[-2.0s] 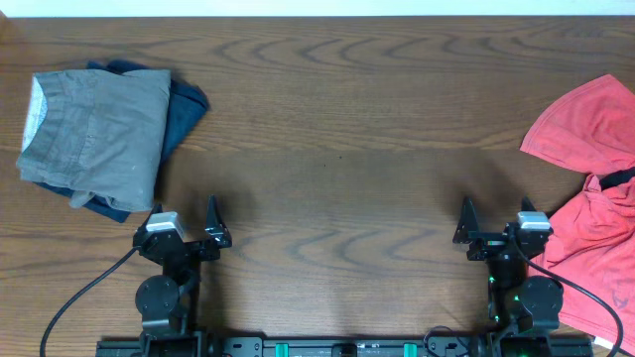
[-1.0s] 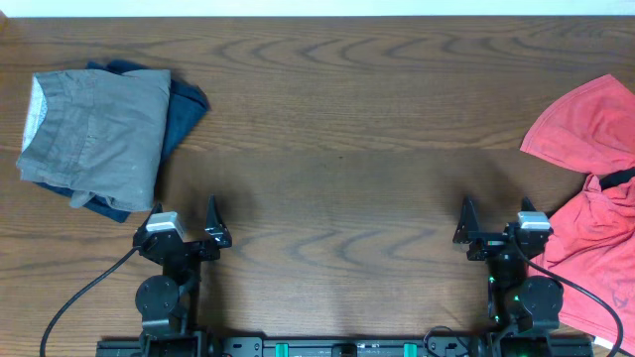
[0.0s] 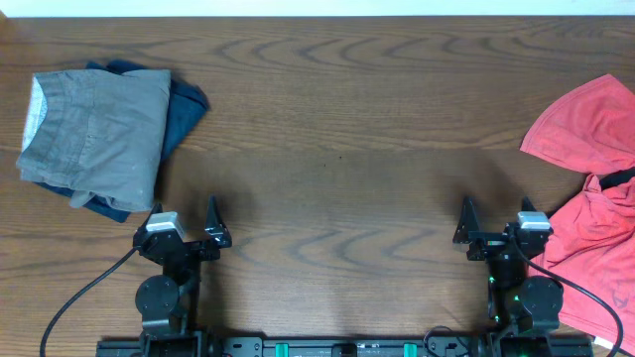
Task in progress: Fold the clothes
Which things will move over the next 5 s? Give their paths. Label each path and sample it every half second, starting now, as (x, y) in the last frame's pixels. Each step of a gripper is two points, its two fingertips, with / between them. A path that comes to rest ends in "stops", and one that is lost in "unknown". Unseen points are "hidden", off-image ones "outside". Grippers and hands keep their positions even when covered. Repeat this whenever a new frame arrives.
red t-shirt: (593, 203) (593, 203) (593, 203) (593, 203) (593, 203) (593, 203) (593, 196) (580, 169) (512, 172) (464, 177) (460, 182)
black garment with white logo: (597, 236) (597, 236) (597, 236) (597, 236) (597, 236) (597, 236) (595, 236) (585, 236) (571, 226) (560, 218) (560, 218)
robot's left gripper: (163, 205)/(213, 198) (163, 205)/(213, 198) (185, 215)/(232, 212) (177, 245)/(228, 235) (180, 258)/(231, 245) (180, 258)/(231, 244) (180, 257)/(230, 243) (180, 254)/(230, 241) (179, 248)/(229, 235) (182, 217)/(232, 206) (248, 187)/(289, 182)
robot's right gripper: (467, 198)/(521, 200) (463, 199)/(516, 199) (458, 204)/(510, 204) (468, 210)/(523, 216) (524, 221)/(571, 253) (531, 258)/(558, 281) (538, 271)/(538, 271) (560, 129)/(560, 129) (381, 155)/(381, 155) (292, 149)/(329, 127) (443, 158)/(495, 172)

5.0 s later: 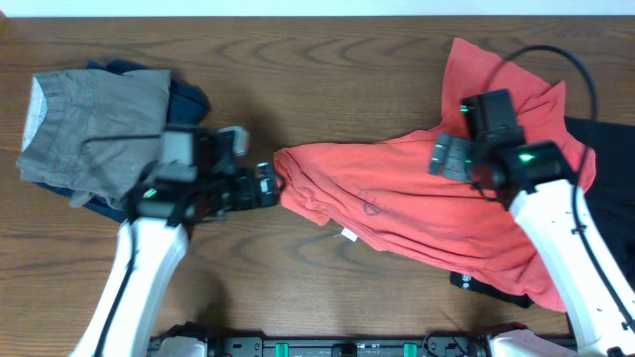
red t-shirt: (460, 182) (464, 182) (444, 171) (390, 141) (335, 112) (335, 112) (335, 112) (332, 118) (329, 124) (325, 130) (325, 130)
black garment with white logo: (560, 218) (560, 218) (558, 218) (553, 216) (548, 215) (548, 215) (548, 215) (550, 218) (553, 221) (556, 224) (574, 236)
robot's left gripper: (248, 187)/(289, 182) (296, 190)/(332, 181) (304, 153)/(305, 152) (194, 80)/(223, 54) (254, 195)/(296, 179) (259, 206)/(295, 194) (283, 207)/(284, 207) (238, 227)/(239, 227) (202, 210)/(203, 209) stops
robot's right gripper: (443, 158)/(495, 172) (484, 182)/(536, 205) (502, 187)/(553, 215) (509, 182)/(560, 209) (501, 183)/(552, 208) (501, 184)/(552, 209) (501, 184)/(552, 208) (512, 177)/(513, 177) (471, 172)/(471, 172) (534, 163)/(534, 163) outside

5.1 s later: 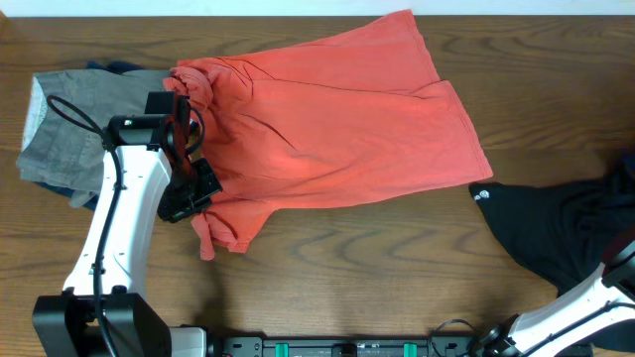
red t-shirt: (325, 130) (325, 130) (325, 130) (325, 130) (325, 130) (325, 130) (325, 131) (329, 126) (358, 144) (386, 170) (361, 132)
black garment with white logo: (577, 238) (577, 242) (587, 246) (596, 250) stops
robot's left gripper: (202, 210)/(203, 209) (202, 210)/(203, 210) (202, 210)/(203, 209) (202, 210)/(203, 209) (202, 210)/(203, 209) (202, 210)/(203, 209) (202, 210)/(203, 209) (203, 198)/(204, 198) (170, 154)/(171, 154) (115, 105)/(116, 105) (195, 7)/(197, 6)
robot's right gripper: (626, 171)/(631, 176) (490, 175)/(495, 178) (514, 208)/(519, 211) (604, 240)/(605, 242) (516, 177)/(528, 185) (466, 175)/(493, 191) (476, 176)/(476, 176) (503, 152)/(503, 152) (591, 122)/(591, 122) outside (565, 26)/(565, 26)

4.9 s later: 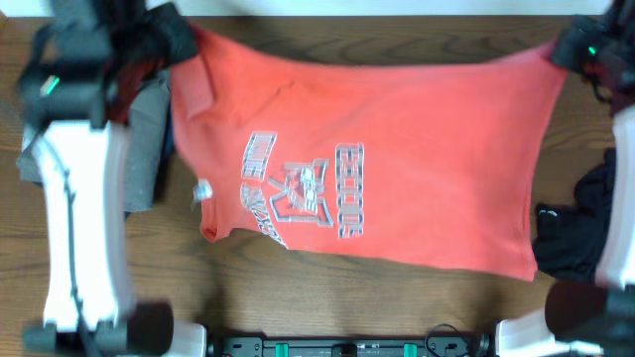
red t-shirt: (362, 156) (357, 40) (365, 74) (375, 135) (376, 144) (374, 139) (372, 133) stops
robot's left gripper: (184, 25)/(185, 24) outside (217, 85)/(218, 85) (255, 221)/(256, 220) (246, 259)/(247, 259) (240, 194)/(241, 194) (229, 172)/(230, 171) (231, 161)/(232, 161) (222, 164)/(243, 150) (240, 203)/(271, 188) (259, 211)/(293, 203)
robot's right gripper: (572, 39)/(572, 39) outside (590, 84)/(590, 84) (548, 202)/(548, 202) (541, 240)/(541, 240) (544, 187)/(544, 187) (544, 179)/(544, 179) (534, 171)/(534, 171) (526, 157)/(542, 167) (517, 178)/(533, 189) (508, 189)/(522, 197)

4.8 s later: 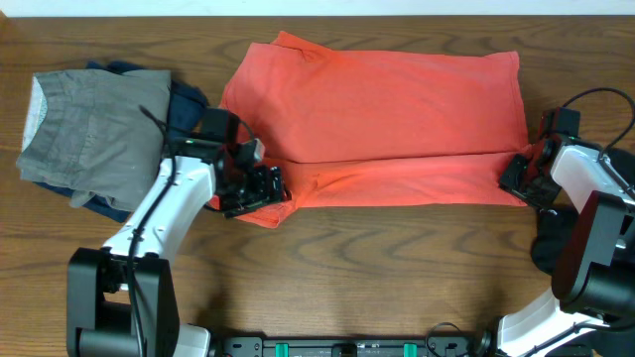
red t-shirt: (370, 129) (370, 129) (370, 129) (370, 128) (370, 128) (370, 128) (366, 131) (361, 145) (355, 156) stops
robot's left gripper: (258, 208)/(291, 199) (268, 212)/(295, 205) (285, 200)/(286, 200) (273, 122)/(309, 114) (224, 192)/(269, 182) (228, 206)/(244, 202) (215, 198)/(216, 198) (210, 227)/(211, 226) (202, 252)/(203, 252) (192, 244)/(202, 240) (192, 243)/(201, 239)
robot's right gripper: (508, 188)/(522, 198) (509, 189)/(522, 197) (510, 190)/(522, 197) (510, 190)/(522, 197) (510, 190)/(522, 197) (510, 190)/(522, 197) (512, 191)/(522, 198) (513, 211)/(519, 215) (528, 243)/(528, 243) (517, 193)/(540, 209) (510, 211)/(526, 223)

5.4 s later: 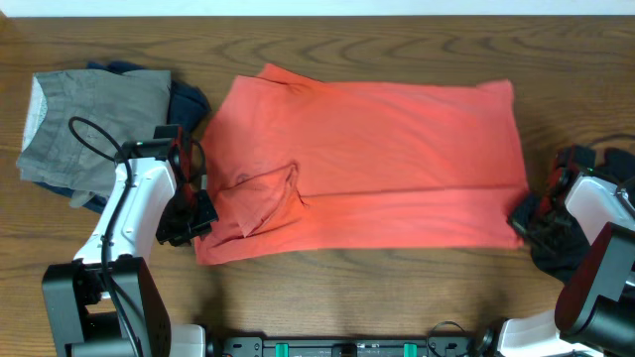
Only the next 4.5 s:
red t-shirt: (357, 167) (375, 177) stops
robot's left gripper: (192, 243)/(201, 239) (186, 218)/(207, 209) (215, 123)/(253, 115) (237, 60)/(275, 52) (247, 80)/(280, 73) (264, 87)/(282, 83) (272, 93)/(272, 92) (266, 91)/(267, 90) (266, 95)/(267, 95) (266, 96)/(267, 96)
robot's right gripper: (526, 245)/(526, 245) (530, 236)/(536, 242) (523, 165)/(546, 183) (518, 167)/(542, 185) (518, 167)/(542, 184) (518, 168)/(541, 185) (520, 166)/(544, 182) (528, 88)/(555, 98) (514, 103)/(536, 116) (527, 109)/(528, 109)

